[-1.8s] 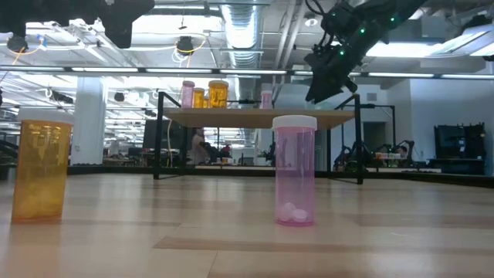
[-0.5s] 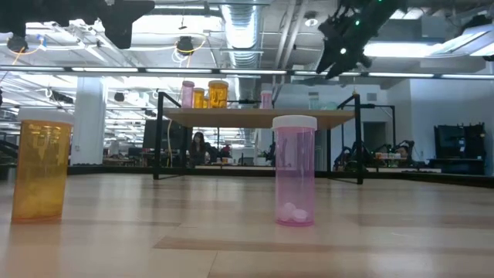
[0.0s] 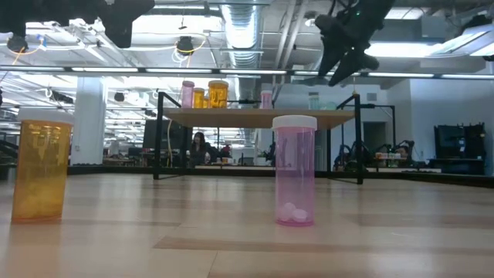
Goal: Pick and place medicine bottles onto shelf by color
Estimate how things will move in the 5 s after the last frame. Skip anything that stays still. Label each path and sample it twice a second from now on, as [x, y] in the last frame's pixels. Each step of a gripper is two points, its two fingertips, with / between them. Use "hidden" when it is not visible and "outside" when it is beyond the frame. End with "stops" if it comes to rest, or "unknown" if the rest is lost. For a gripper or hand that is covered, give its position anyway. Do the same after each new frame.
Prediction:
green pill bottle: [327, 106] [327, 106] [330, 106] [328, 94] [293, 45] hidden hidden hidden hidden hidden hidden
robot's left gripper: [153, 1]/outside [153, 2]/outside [153, 2]/outside [153, 2]/outside outside outside outside outside outside outside outside
robot's right gripper: [318, 78]/[330, 86] [321, 102]/[335, 106] [320, 113]/[332, 116] [321, 98]/[329, 101] [289, 46]/[294, 53] outside outside outside outside outside outside

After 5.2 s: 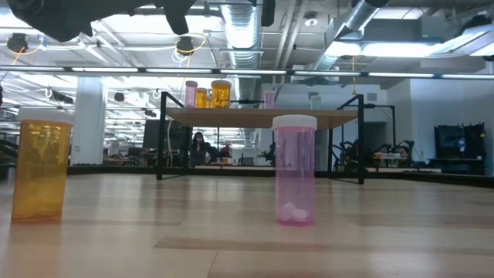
robot's left gripper: outside outside outside [206, 9]/outside [202, 26]/[199, 16] [201, 30]/[198, 21] [200, 28]/[196, 18] [199, 26]/[195, 16] [199, 25]/[196, 15] [201, 13]/[198, 2] [202, 11]/[198, 0]
robot's right gripper: outside outside outside outside/[232, 8] outside/[216, 10] [184, 2]/[194, 26] [202, 16]/[214, 37] [207, 30]/[222, 48] [205, 26]/[220, 46] [201, 22]/[216, 44] [201, 19]/[216, 41]

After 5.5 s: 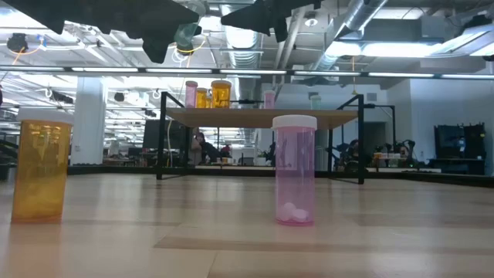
green pill bottle: [189, 25] [189, 25] [189, 25] [189, 24] [190, 23] [189, 22] [189, 22] [189, 24] [188, 25] [190, 31] [192, 36]
robot's left gripper: [201, 29]/[198, 19] [201, 28]/[198, 19] [201, 28]/[198, 19] [201, 28]/[198, 19] [201, 27]/[198, 17] [200, 26]/[197, 16] [200, 26]/[197, 16] [200, 28]/[196, 18] [200, 27]/[197, 18] [201, 33]/[196, 15] [200, 49]/[196, 28]
robot's right gripper: outside/[223, 23] outside/[214, 18] outside/[213, 17] outside/[211, 13] outside/[201, 21] outside/[189, 26] outside/[186, 18] [182, 2]/[186, 17] [183, 3]/[187, 18] [185, 10]/[189, 23] [186, 13]/[190, 27]

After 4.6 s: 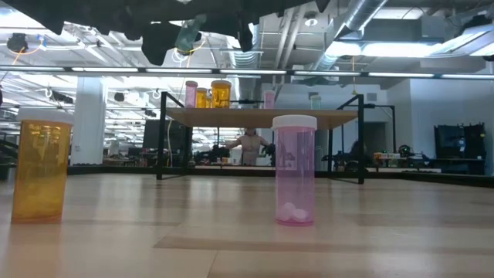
green pill bottle: [191, 33] [192, 36] [207, 39] [249, 40] [274, 62] [307, 87] [320, 97] stops
robot's left gripper: [201, 35]/[196, 16] [199, 51]/[196, 30] [197, 54]/[193, 33] [185, 51]/[181, 29] [185, 51]/[180, 29] [185, 50]/[181, 28] stops
robot's right gripper: [185, 10]/[189, 24] [187, 15]/[191, 29] [199, 20]/[203, 33] [240, 22]/[243, 33] [266, 49]/[270, 57] [299, 78]/[304, 83] [307, 92]/[313, 96] [312, 96]/[318, 100] [311, 91]/[320, 97] [320, 49]/[328, 60] outside/[323, 10]

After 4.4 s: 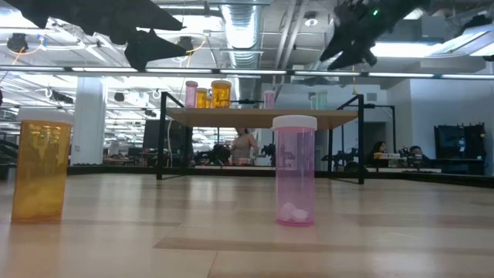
pink pill bottle: [295, 171] [295, 171] [295, 171] [295, 171] [295, 171] [295, 171] [295, 171] [295, 171] [294, 170] [284, 112] [273, 54]
robot's left gripper: [185, 51]/[181, 28] [185, 50]/[180, 25] [183, 40]/[172, 12] [176, 18]/outside [175, 15]/outside [174, 13]/outside [175, 14]/outside [175, 15]/outside [175, 15]/outside [174, 16]/outside [175, 18]/outside
robot's right gripper: [318, 60]/[327, 69] [323, 2]/[323, 22] outside outside/[305, 10] [286, 21]/[267, 61] [301, 51]/[284, 85] [309, 101]/[286, 123] [305, 145]/[285, 155] [302, 149]/[289, 154] [290, 93]/[282, 105] [270, 28]/[272, 35]

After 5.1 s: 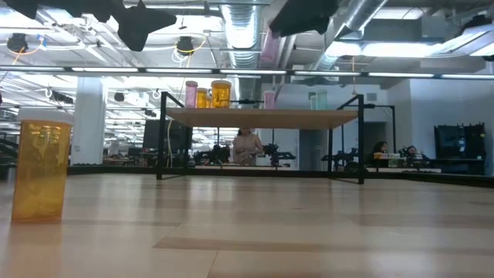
pink pill bottle: [271, 42] [277, 65] [283, 88] [286, 97] stops
orange pill bottle: [42, 165] [42, 165] [42, 165] [42, 165] [42, 165] [42, 165] [42, 165] [50, 163] [38, 182] [27, 196] [27, 196]
robot's left gripper: [175, 18]/outside [175, 17]/outside [175, 17]/outside [175, 18]/outside [174, 21]/outside [146, 21]/outside [91, 69]/[26, 18] [102, 126]/[40, 110] [93, 136]/[22, 122] [69, 69]/outside outside
robot's right gripper: [271, 31]/[274, 37] [281, 80]/[286, 82] [282, 97]/[288, 98] [281, 94]/[289, 96] [291, 73]/[300, 77] outside/[309, 4] outside outside outside outside/[271, 1] [153, 37]/[158, 67]

